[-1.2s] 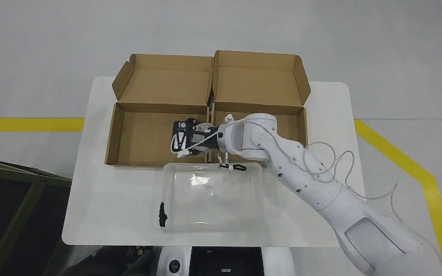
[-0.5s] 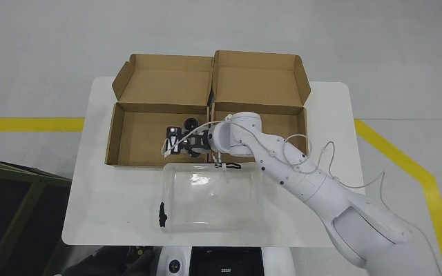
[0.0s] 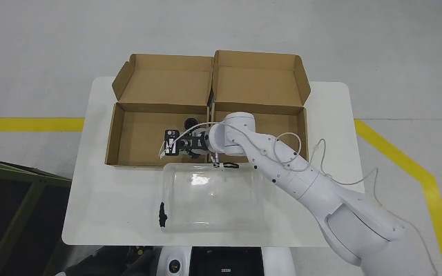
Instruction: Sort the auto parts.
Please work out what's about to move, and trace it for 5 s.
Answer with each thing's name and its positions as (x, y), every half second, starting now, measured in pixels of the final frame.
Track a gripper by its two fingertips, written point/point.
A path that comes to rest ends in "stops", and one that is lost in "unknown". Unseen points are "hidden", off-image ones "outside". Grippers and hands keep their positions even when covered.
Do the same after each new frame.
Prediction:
robot's right gripper: (180, 150)/(181, 140) (181, 153)/(181, 142) (184, 156)/(184, 140) (170, 153)/(170, 135) (162, 145)/(164, 123) (180, 157)/(184, 131) (219, 149)/(229, 125) (265, 140)/(285, 117) (297, 150)/(330, 125) (305, 155)/(343, 126) (305, 155)/(343, 126)

